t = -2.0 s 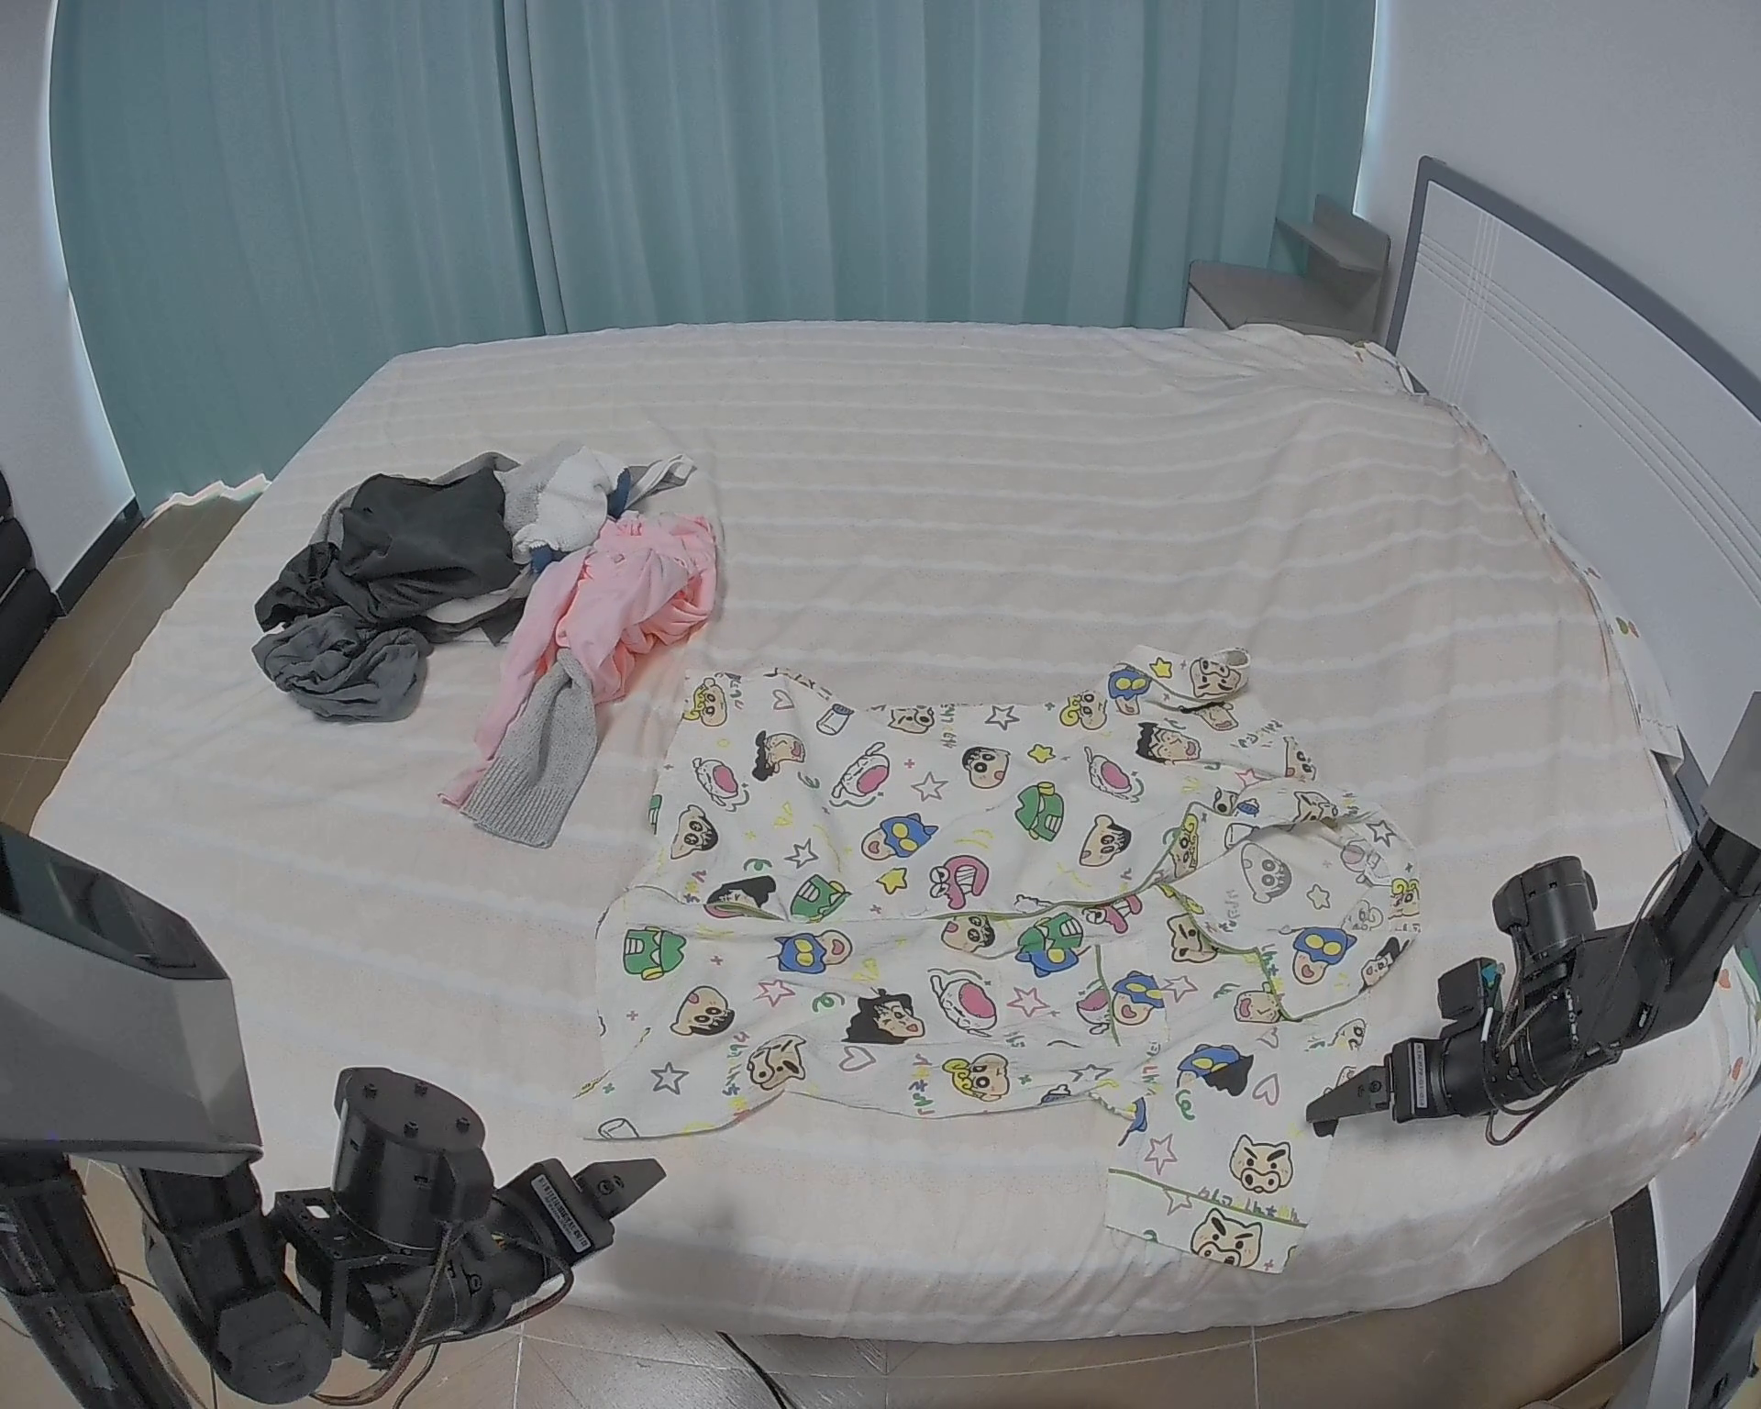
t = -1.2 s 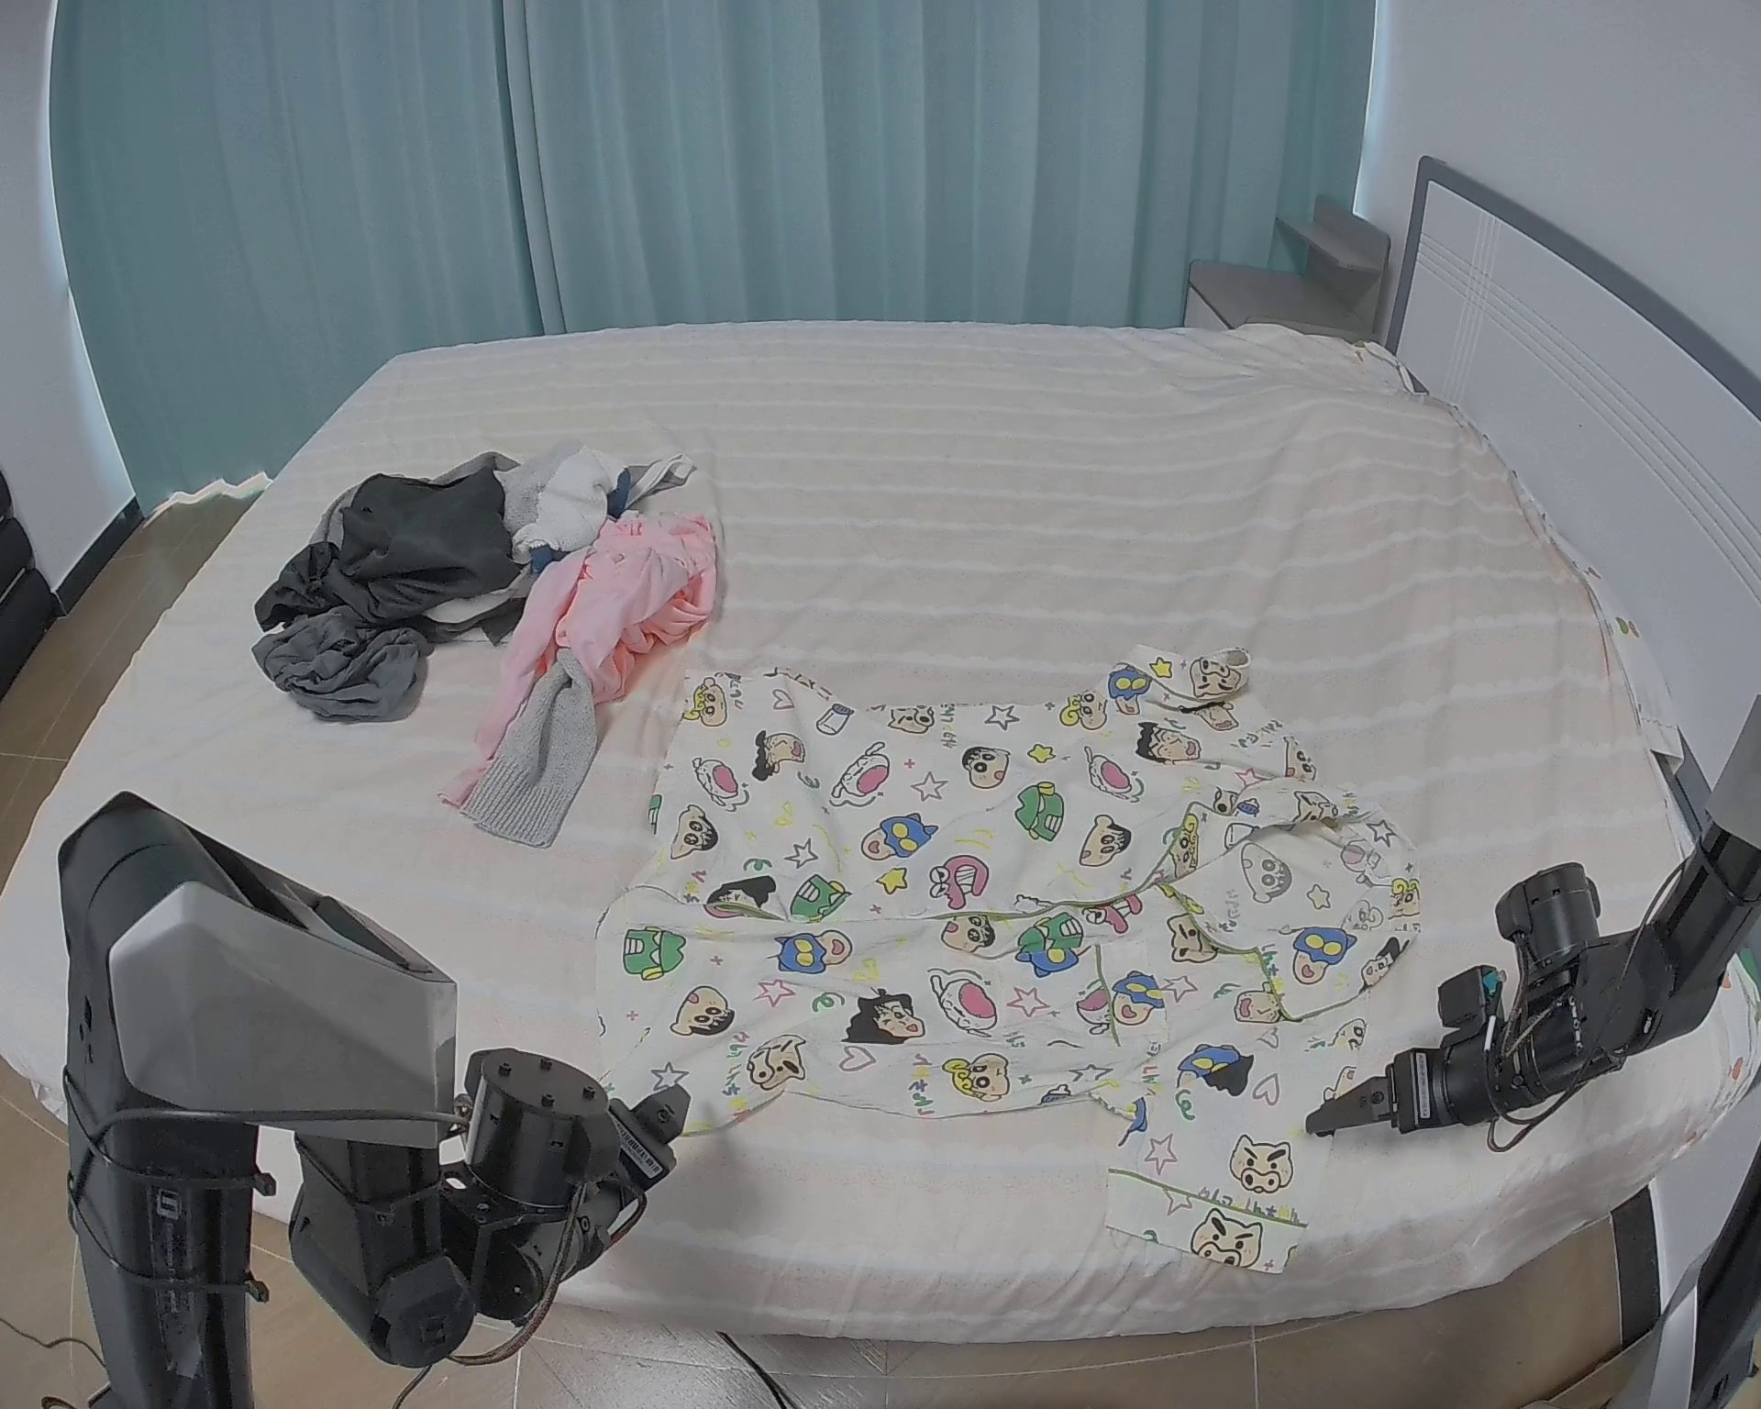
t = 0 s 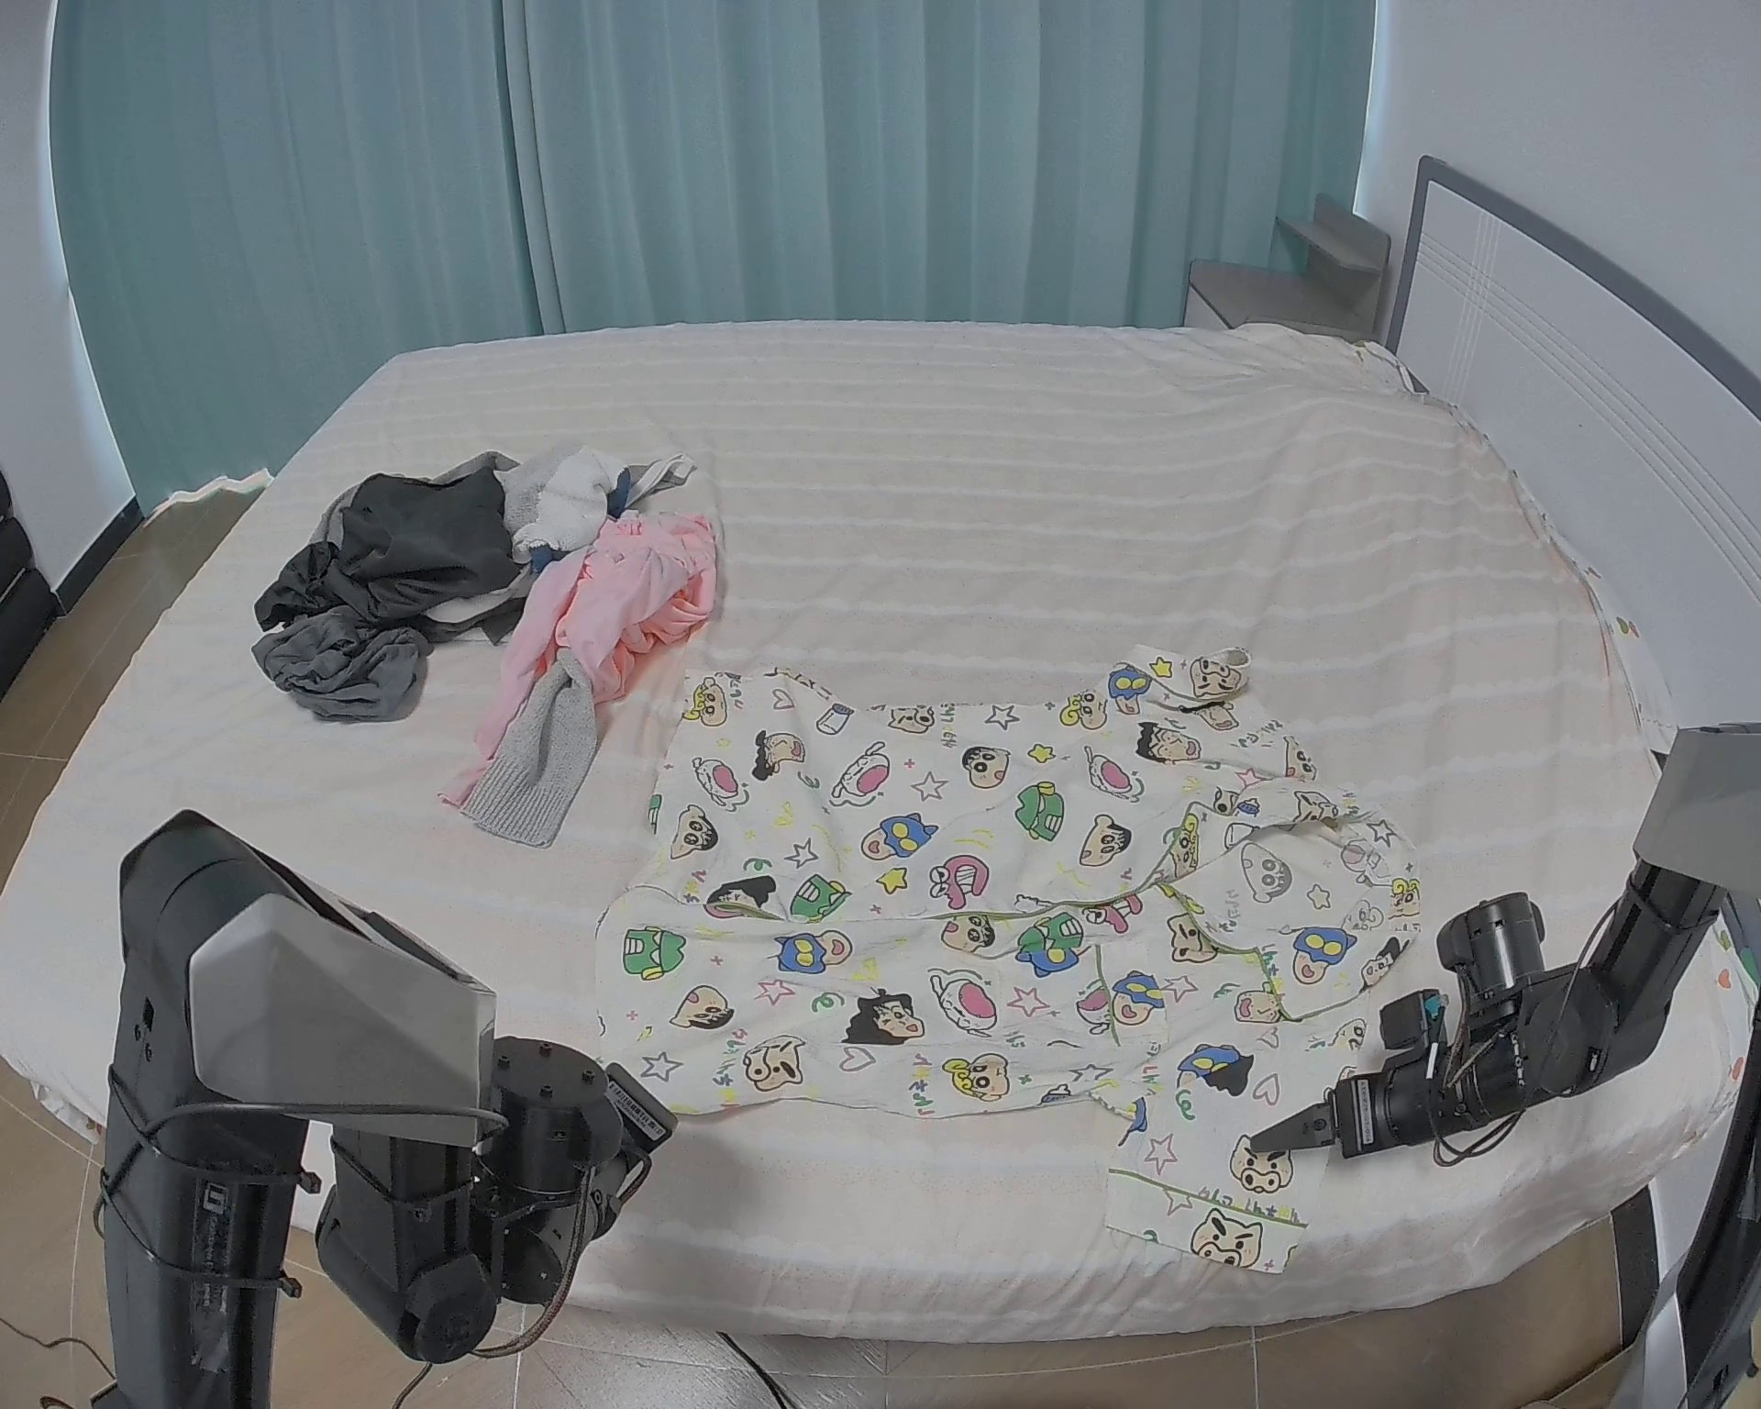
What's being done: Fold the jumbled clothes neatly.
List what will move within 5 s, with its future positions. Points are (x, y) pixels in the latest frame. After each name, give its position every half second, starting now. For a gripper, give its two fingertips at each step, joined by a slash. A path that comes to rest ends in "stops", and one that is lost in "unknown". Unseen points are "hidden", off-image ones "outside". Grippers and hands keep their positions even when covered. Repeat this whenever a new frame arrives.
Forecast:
robot's left gripper: (621, 1083)/(625, 1079) (616, 1095)/(620, 1091) (603, 1108)/(608, 1105) (587, 1135)/(592, 1132) (587, 1135)/(591, 1132) (590, 1135)/(595, 1132) (593, 1143)/(597, 1140) (593, 1151)/(598, 1148) (586, 1161)/(591, 1158) (580, 1119)/(585, 1116) (509, 1101)/(610, 1095)
robot's right gripper: (1254, 1128)/(1339, 1114) (1262, 1123)/(1306, 1116) (1308, 1121)/(1311, 1120) (1329, 1148)/(1332, 1147) (1305, 1134)/(1360, 1123) (1252, 1094)/(1337, 1089) (1227, 1086)/(1295, 1084) (1282, 1114)/(1286, 1113) (1305, 1157)/(1309, 1156) (1306, 1137)/(1310, 1136) (1312, 1133)/(1316, 1132)

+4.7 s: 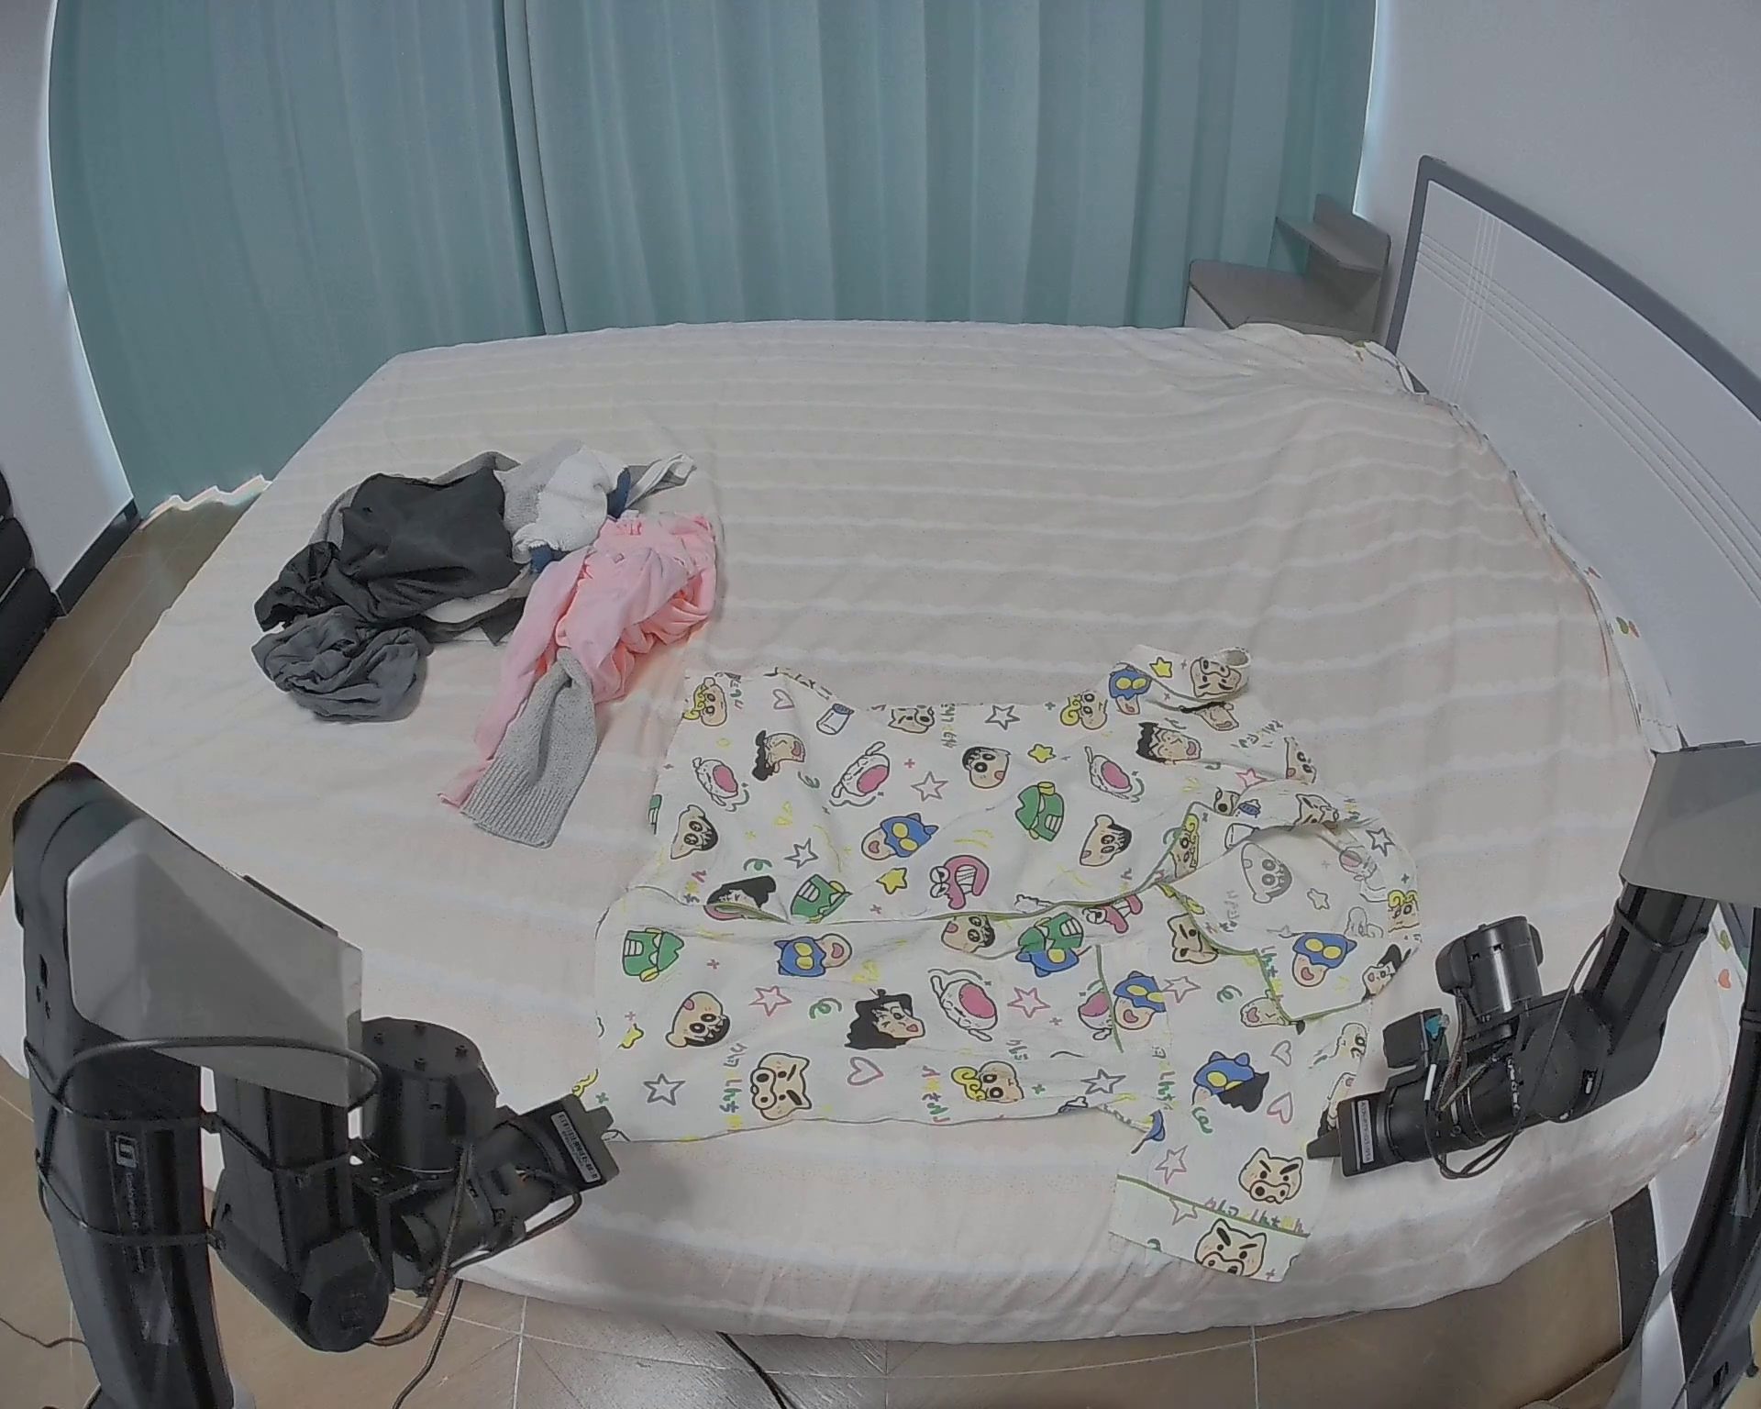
robot's left gripper: (591, 1117)/(600, 1113) (504, 1086)/(604, 1092) (565, 1067)/(658, 1073) (630, 1061)/(718, 1068) (672, 1059)/(676, 1060) (655, 1051)/(659, 1051) (646, 1042)/(651, 1043) (635, 1033)/(640, 1033) (634, 1046)/(639, 1047) (634, 1093)/(639, 1094) (626, 1087)/(631, 1088)
robot's right gripper: (1309, 1134)/(1313, 1133) (1312, 1133)/(1317, 1132) (1313, 1132)/(1318, 1131) (1313, 1131)/(1318, 1130) (1312, 1123)/(1316, 1122) (1319, 1095)/(1336, 1094) (1275, 1054)/(1359, 1068) (1213, 1051)/(1300, 1061) (1267, 1072)/(1272, 1072) (1278, 1112)/(1283, 1112) (1286, 1113)/(1291, 1112)

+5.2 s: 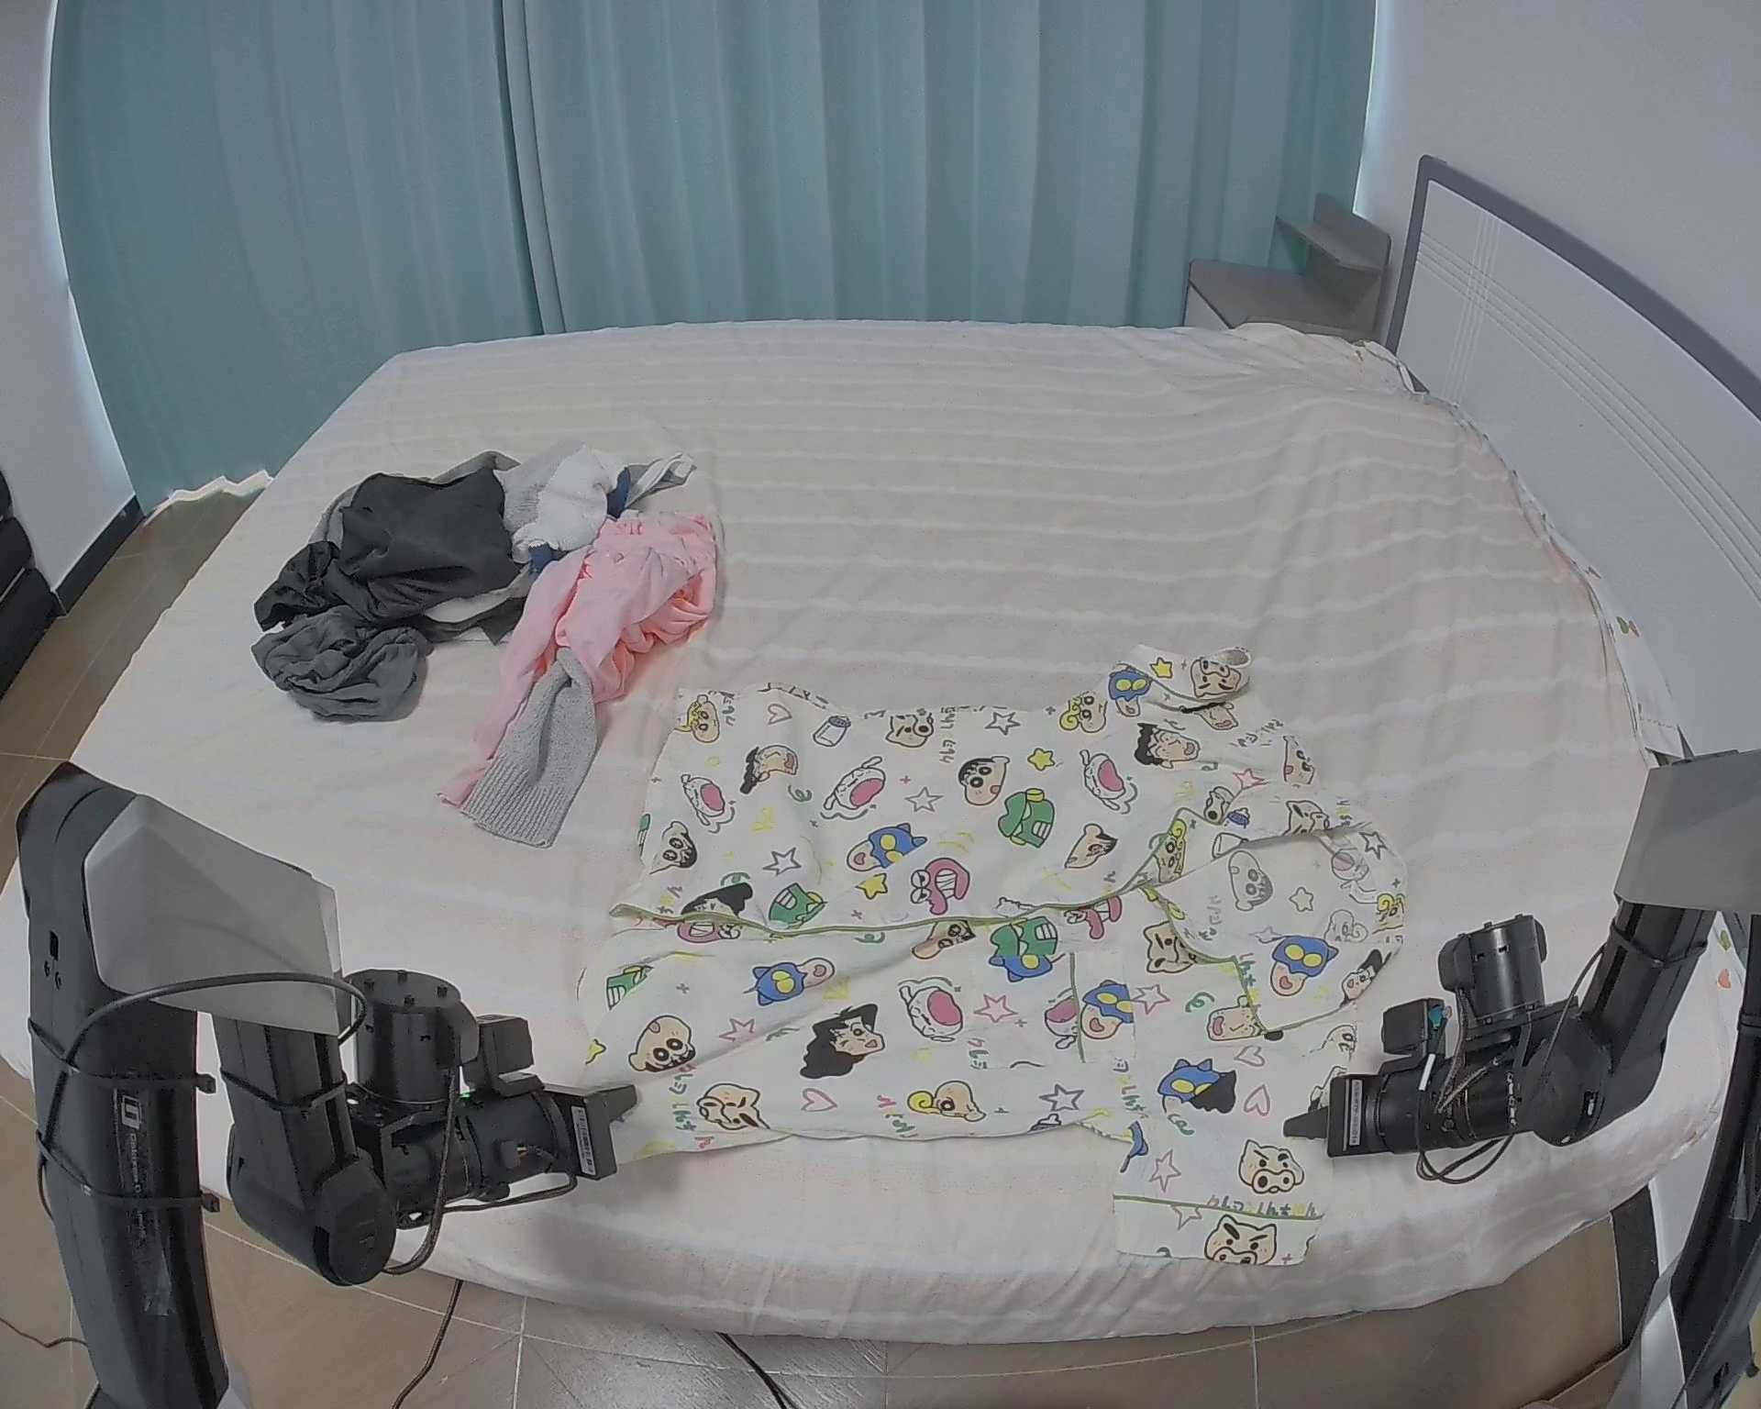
white cartoon-print pajama shirt: (993, 936) (985, 944) (985, 944) (985, 944) (984, 942) (982, 941) (982, 941) (981, 949) (972, 977) (966, 997) (969, 976)
robot's left gripper: (620, 1089)/(625, 1090) (602, 1099)/(607, 1100) (602, 1094)/(607, 1094) (603, 1106)/(608, 1107) (588, 1063)/(593, 1063) (590, 1058)/(595, 1058) (589, 1056)/(594, 1057) (583, 1076)/(588, 1076) (585, 1140)/(589, 1141) (577, 1174)/(583, 1175) (581, 1092)/(587, 1092)
robot's right gripper: (1285, 1113)/(1290, 1113) (1280, 1154)/(1284, 1153) (1270, 1112)/(1320, 1110) (1242, 1042)/(1325, 1056) (1204, 1077)/(1289, 1085) (1178, 1156)/(1259, 1140) (1158, 1154)/(1231, 1138) (1209, 1164)/(1213, 1163) (1237, 1223)/(1242, 1221) (1237, 1255)/(1242, 1252) (1238, 1182)/(1242, 1180)

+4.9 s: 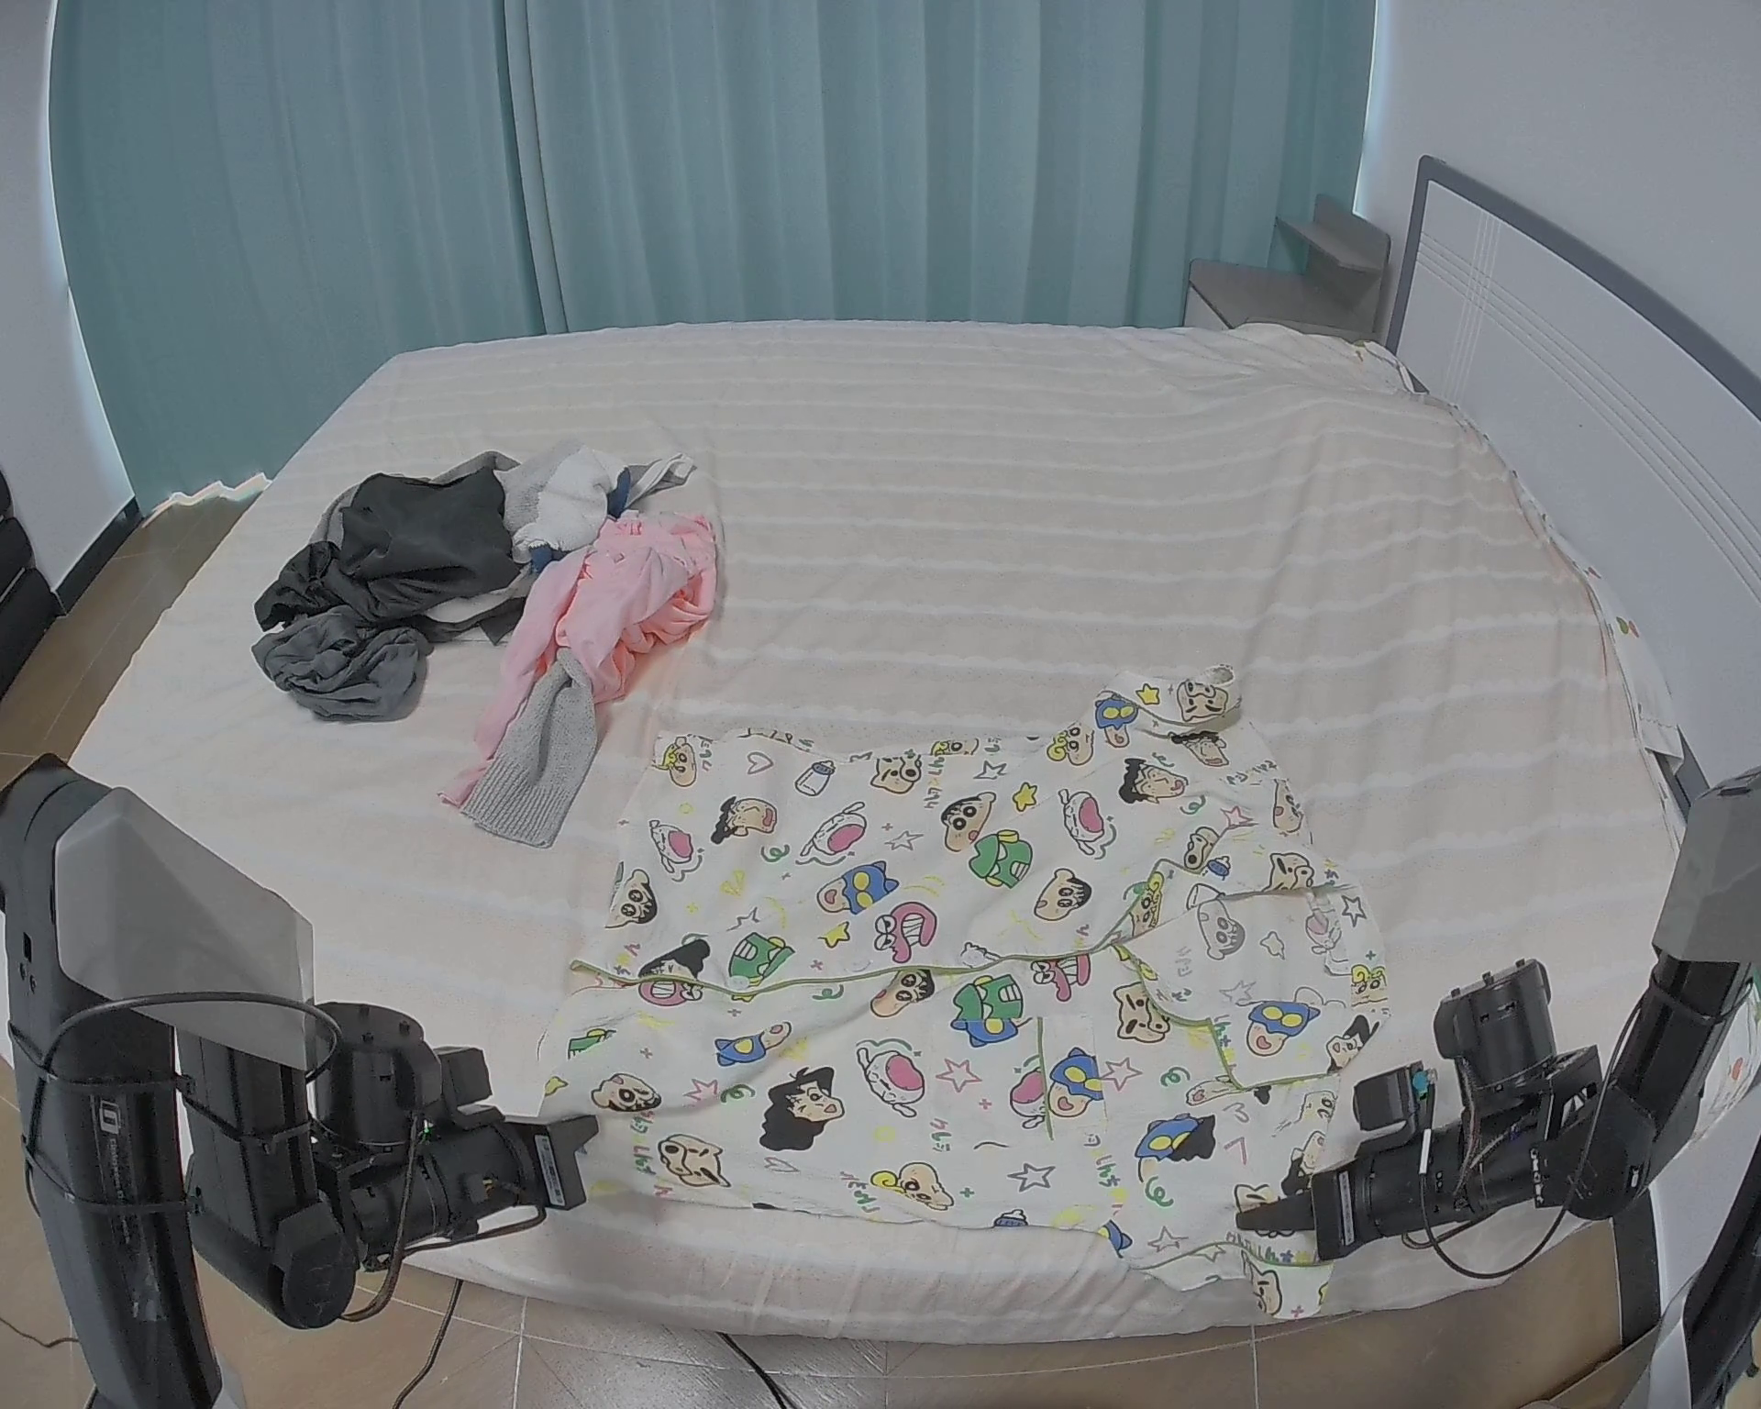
white cartoon-print pajama shirt: (966, 988) (981, 929) (994, 899) stops
robot's left gripper: (583, 1122)/(589, 1122) (592, 1007)/(597, 1006) (621, 940)/(626, 939) (646, 912)/(652, 910) (646, 905)/(677, 893) (575, 887)/(677, 839) (551, 860)/(645, 797) (625, 945)/(737, 887) (669, 1019)/(780, 948) (655, 988)/(761, 914) (645, 873)/(743, 792)
robot's right gripper: (1237, 1207)/(1242, 1205) (1243, 1045)/(1247, 1045) (1256, 937)/(1261, 938) (1262, 909)/(1266, 909) (1253, 901)/(1276, 906) (1253, 873)/(1327, 894) (1325, 833)/(1396, 863) (1452, 788)/(1523, 829) (1597, 768)/(1657, 823) stops

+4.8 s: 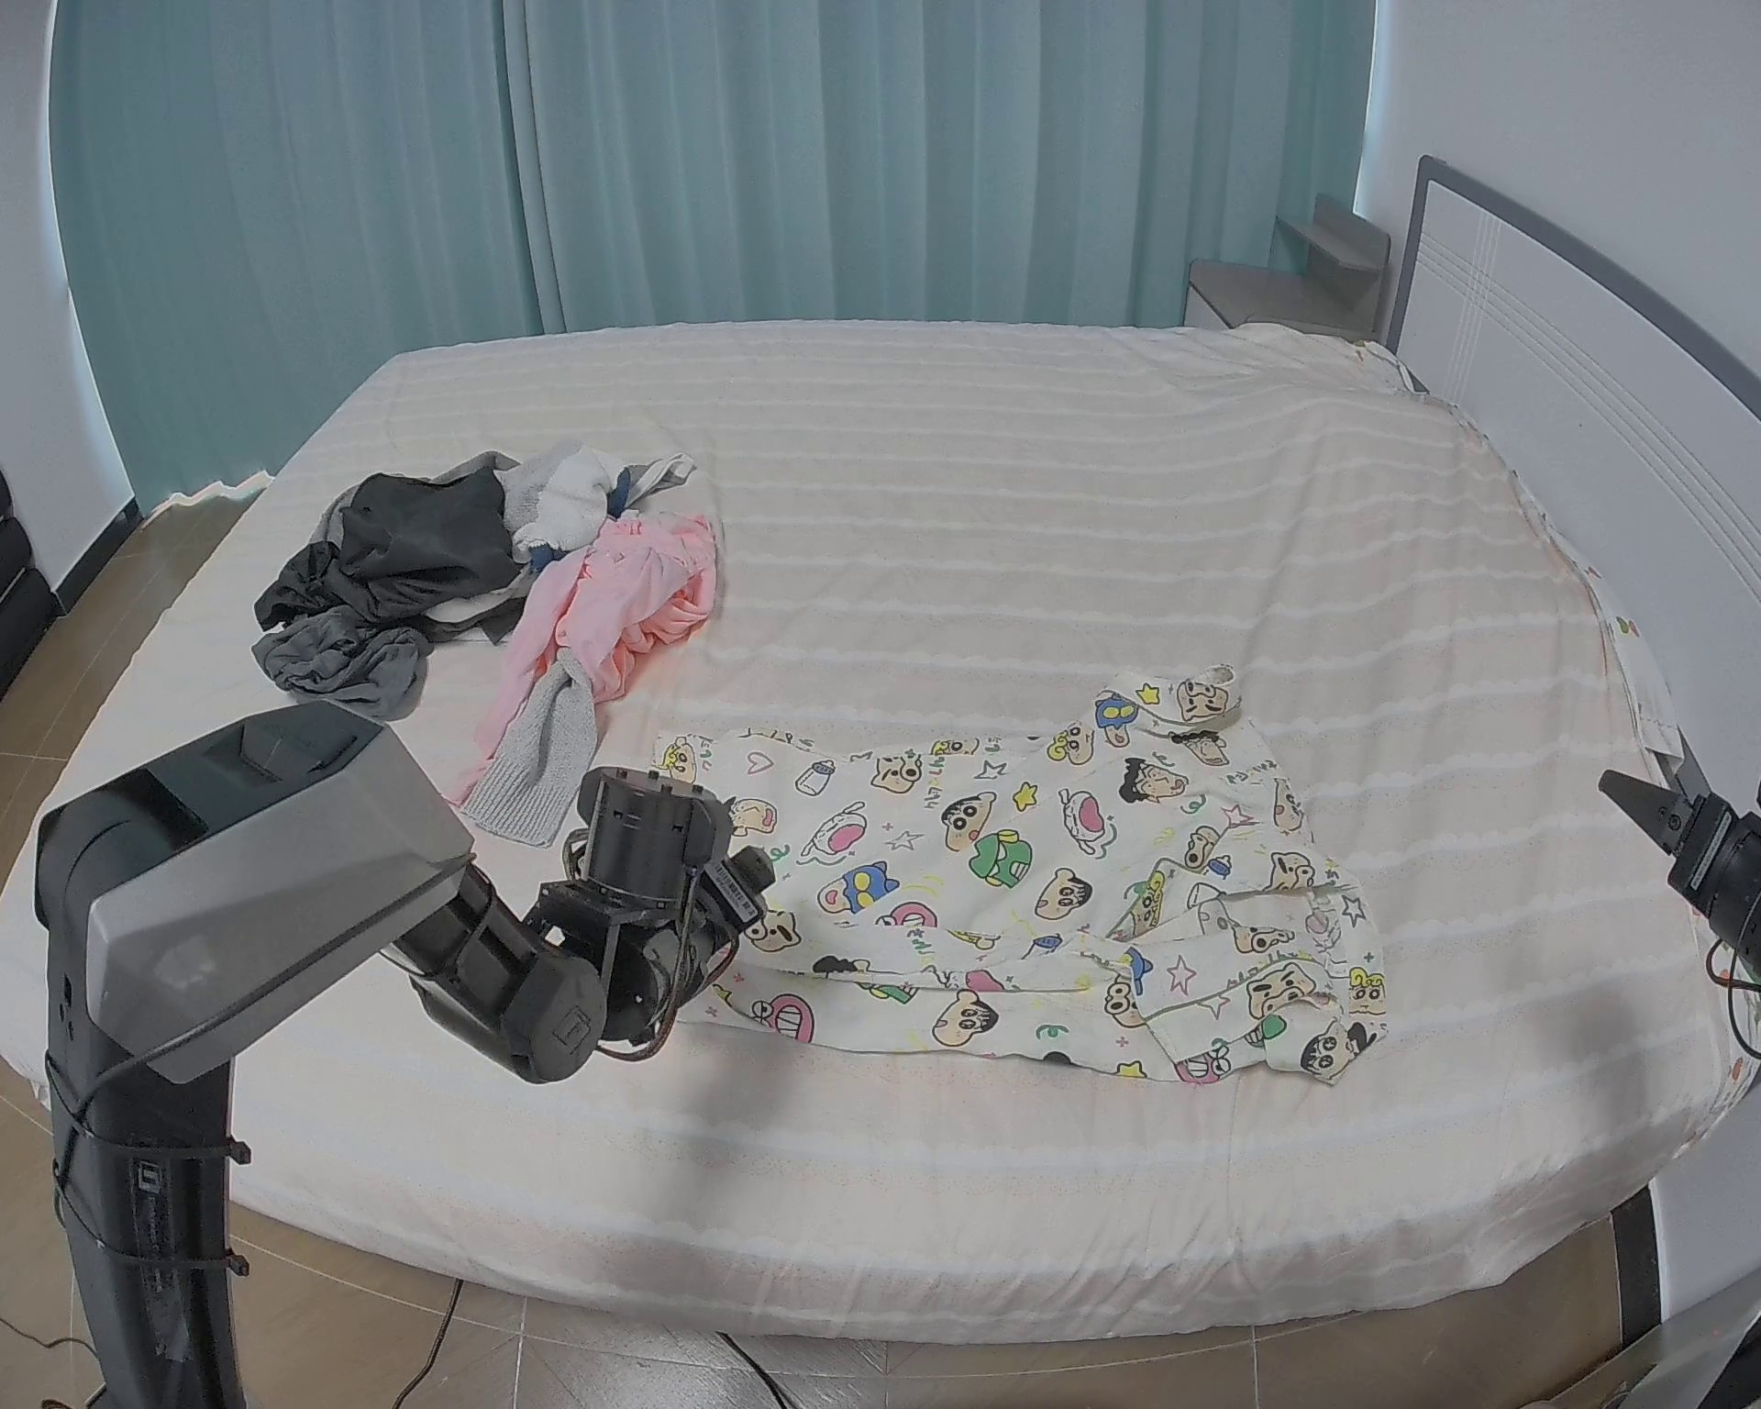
robot's left gripper: (652, 933)/(753, 856) (618, 770)/(710, 687) (606, 900)/(717, 858) (540, 910)/(654, 911) (554, 930)/(666, 935) (615, 948)/(625, 948) (585, 980)/(590, 980) (532, 987)/(537, 987) (524, 1027)/(530, 1027) (525, 1040)/(553, 1041) (475, 1006)/(565, 954)
robot's right gripper: (1609, 765)/(1665, 818) (1606, 769)/(1662, 821) (1602, 773)/(1657, 824) (1602, 772)/(1655, 816) (1598, 786)/(1650, 829) (1595, 792)/(1647, 835) (1591, 799)/(1644, 842) (1584, 809)/(1636, 849) (1579, 815)/(1631, 856) (1571, 829)/(1625, 869) (1527, 862)/(1584, 887)

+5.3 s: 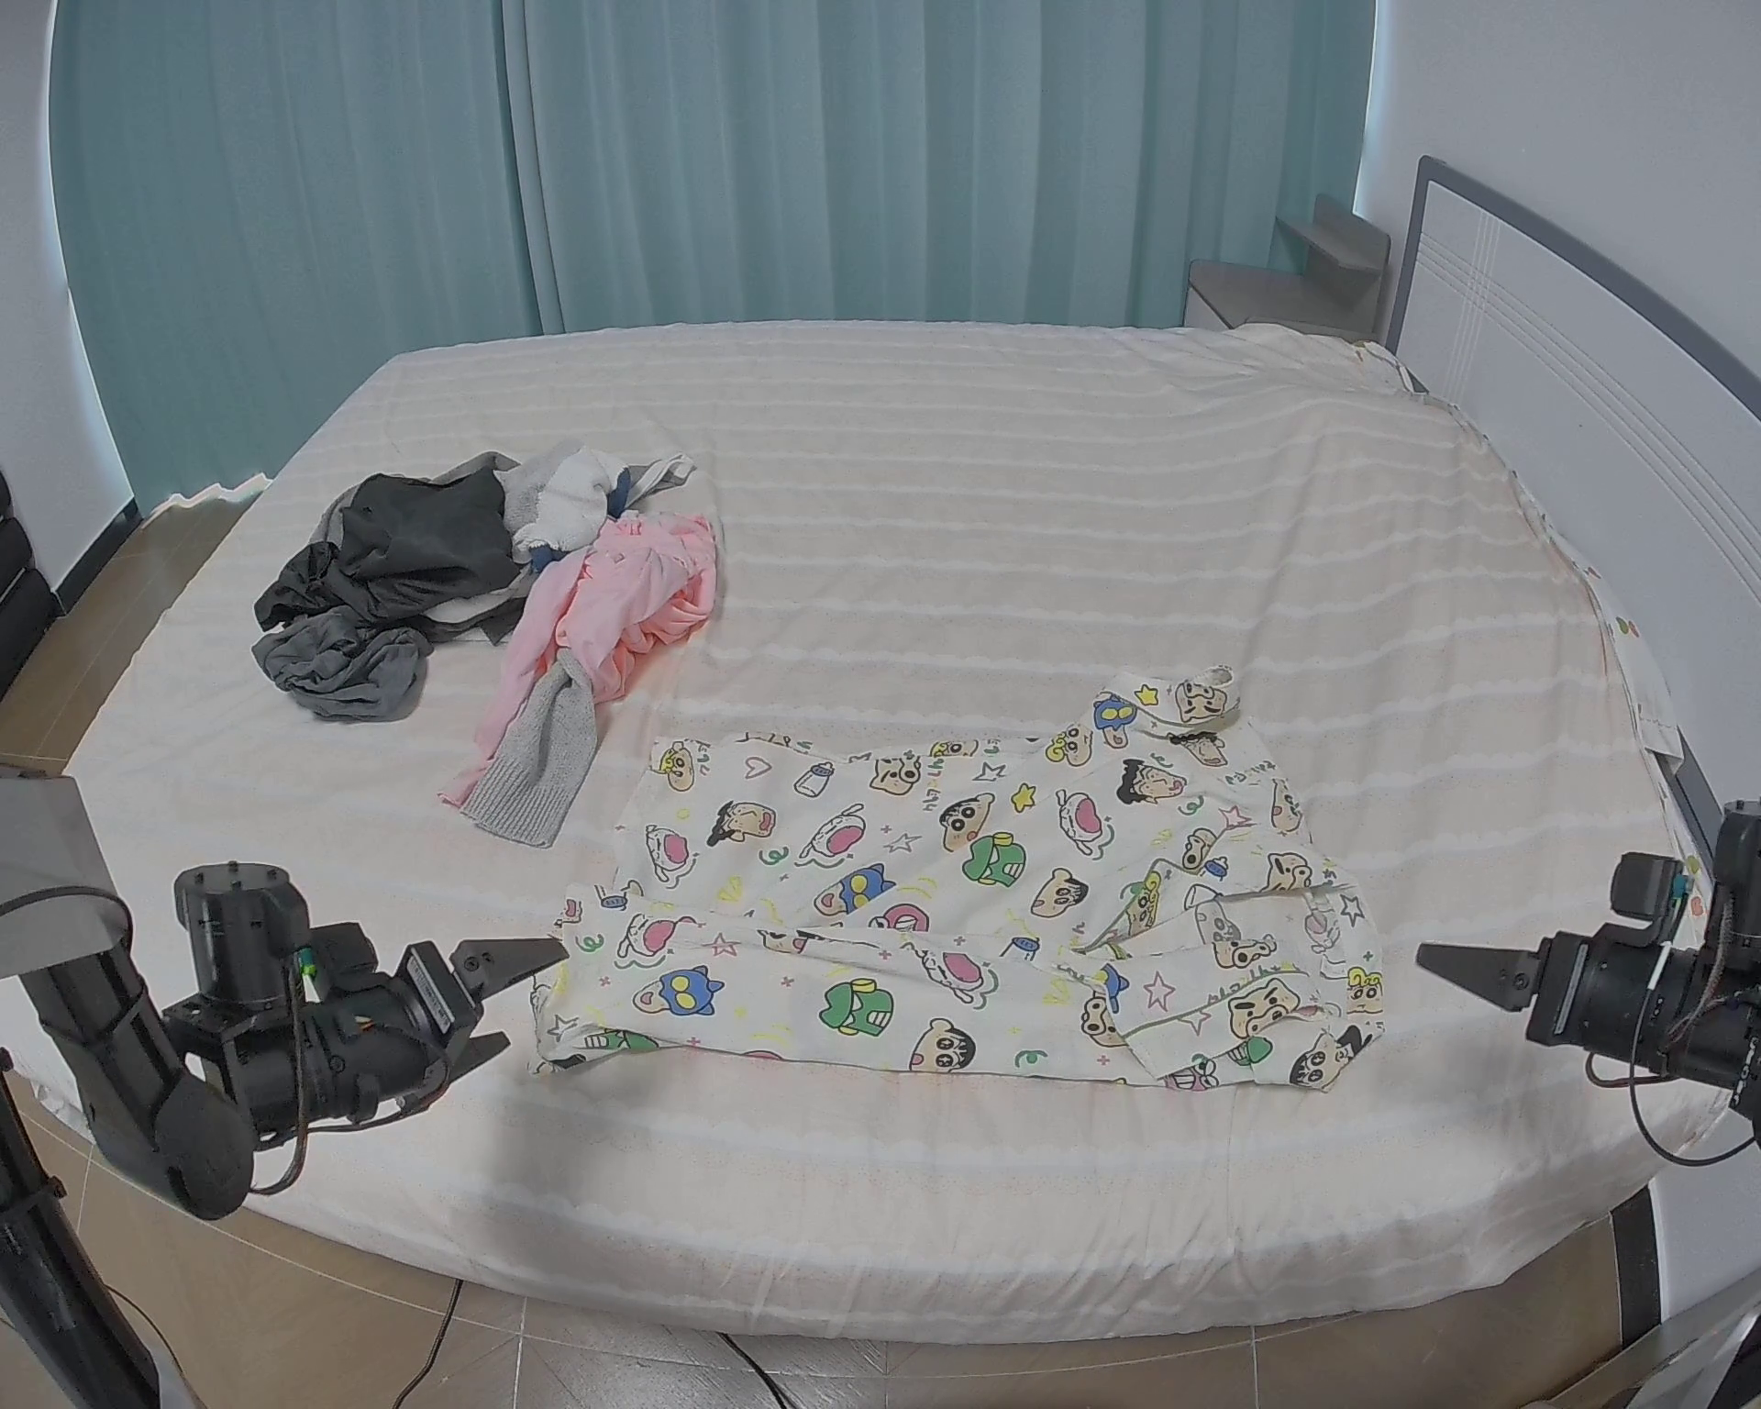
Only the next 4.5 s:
robot's left gripper: (499, 1033)/(552, 950) (502, 1109)/(535, 1030) (521, 1155)/(561, 1090) (524, 1167)/(569, 1109) (526, 1174)/(574, 1117) (527, 1176)/(575, 1122) stops
robot's right gripper: (1425, 936)/(1498, 944) (1268, 1017)/(1382, 959) (1147, 999)/(1271, 930) (1093, 1005)/(1216, 936) (1081, 1006)/(1201, 937) (1120, 975)/(1161, 952) (1123, 953)/(1128, 950) (1105, 922)/(1111, 919) (1087, 942)/(1122, 929) (1052, 950)/(1183, 938)

